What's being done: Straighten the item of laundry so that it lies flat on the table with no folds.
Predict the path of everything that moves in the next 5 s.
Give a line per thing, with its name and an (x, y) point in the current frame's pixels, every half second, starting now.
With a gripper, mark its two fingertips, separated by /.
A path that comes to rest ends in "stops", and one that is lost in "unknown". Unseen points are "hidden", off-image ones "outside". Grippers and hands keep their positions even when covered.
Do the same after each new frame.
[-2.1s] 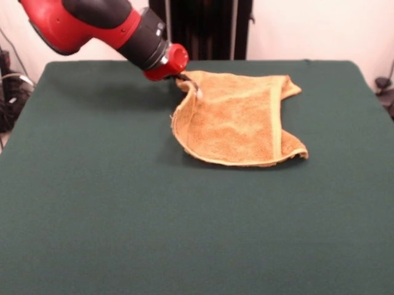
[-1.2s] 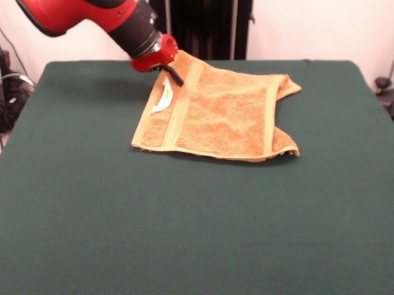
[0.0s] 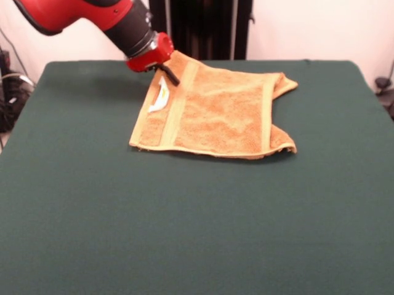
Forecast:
orange towel: (212, 111) (211, 109) (203, 107) (198, 106) (195, 106) stops
gripper: (175, 85)/(175, 85) (174, 84)/(174, 84) (164, 81)/(164, 81) (157, 83)/(157, 83) (148, 88)/(148, 88) (148, 88)/(148, 88) (149, 87)/(147, 88) (157, 81)/(143, 88) (149, 83)/(133, 89) (114, 84)/(95, 88) (98, 73)/(76, 76)

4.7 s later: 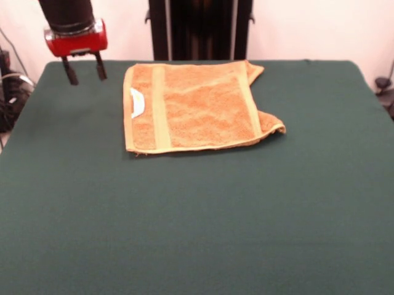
gripper: (102, 80)/(82, 83) (107, 71)/(84, 74) (154, 83)/(133, 83) (203, 86)/(184, 81) (189, 87)/(172, 79) (177, 85)/(161, 76) (207, 61)/(192, 49) (252, 61)/(237, 47) (272, 82)/(255, 69) (268, 110)/(253, 96) (264, 124)/(250, 110)

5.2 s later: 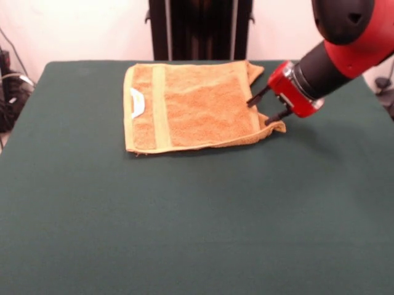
orange towel: (193, 106) (195, 107) (203, 109) (222, 119) stops
gripper: (264, 124)/(250, 110) (268, 125)/(255, 110) (282, 136)/(268, 121) (302, 159)/(285, 145) (327, 169)/(309, 156) (343, 172)/(324, 159) (313, 145)/(295, 131) (274, 116)/(258, 100) (224, 97)/(208, 80) (190, 97)/(173, 80) (174, 99)/(160, 83)

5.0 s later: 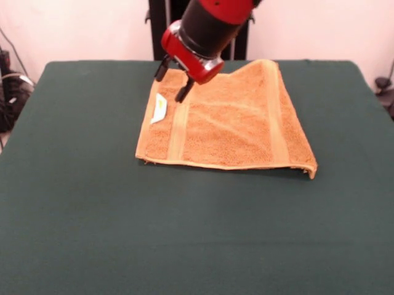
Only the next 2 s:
gripper: (174, 99)/(160, 83) (175, 102)/(161, 87) (198, 118)/(182, 106) (212, 121)/(195, 109) (203, 126)/(186, 116)

